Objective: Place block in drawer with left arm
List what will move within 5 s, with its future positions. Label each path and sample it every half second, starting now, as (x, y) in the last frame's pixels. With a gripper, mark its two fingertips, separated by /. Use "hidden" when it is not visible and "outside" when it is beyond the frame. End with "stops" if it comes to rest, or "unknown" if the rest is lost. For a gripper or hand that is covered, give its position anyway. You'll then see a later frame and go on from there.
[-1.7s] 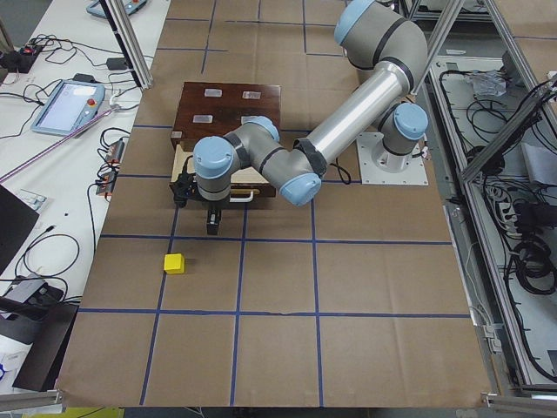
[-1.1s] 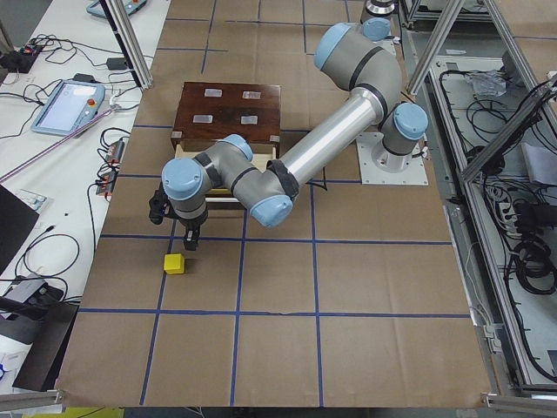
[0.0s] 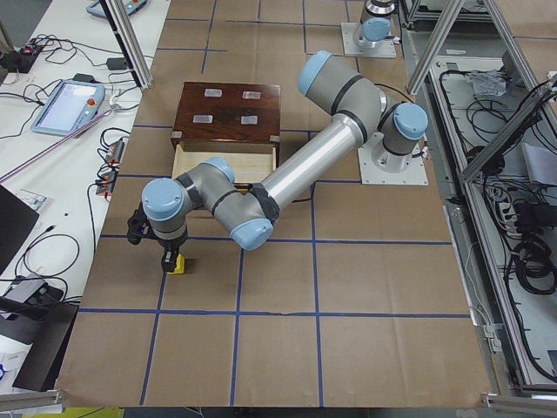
yellow block: (174, 264) (174, 264) (174, 264) (174, 264) (173, 265) (176, 257) (185, 240) (207, 210) (224, 185) (234, 168) (236, 164)
robot's left gripper: (173, 265)/(179, 236) (173, 275)/(179, 247) (171, 274)/(177, 248) (171, 276)/(177, 251) (172, 274)/(176, 257) (171, 268)/(175, 252) (180, 248)/(184, 232) (202, 219)/(204, 202) (227, 194)/(227, 178) (233, 174)/(233, 159) (235, 159)/(234, 145)

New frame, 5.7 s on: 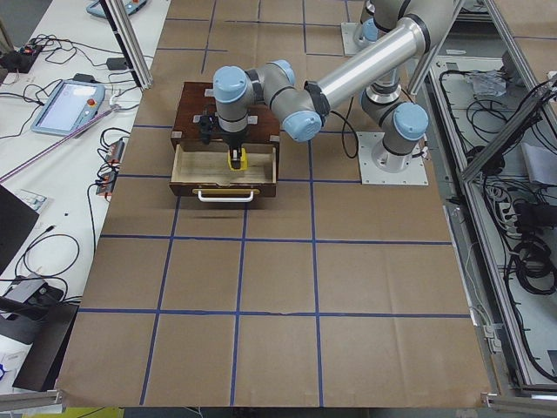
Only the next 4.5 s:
yellow block: (238, 159) (234, 167) (231, 172) stops
robot's left gripper: (237, 168)/(237, 155) (236, 169)/(236, 150) (238, 161)/(238, 138) (253, 139)/(252, 117) (258, 111)/(255, 90) (262, 83)/(259, 64) (268, 72)/(267, 54) stops

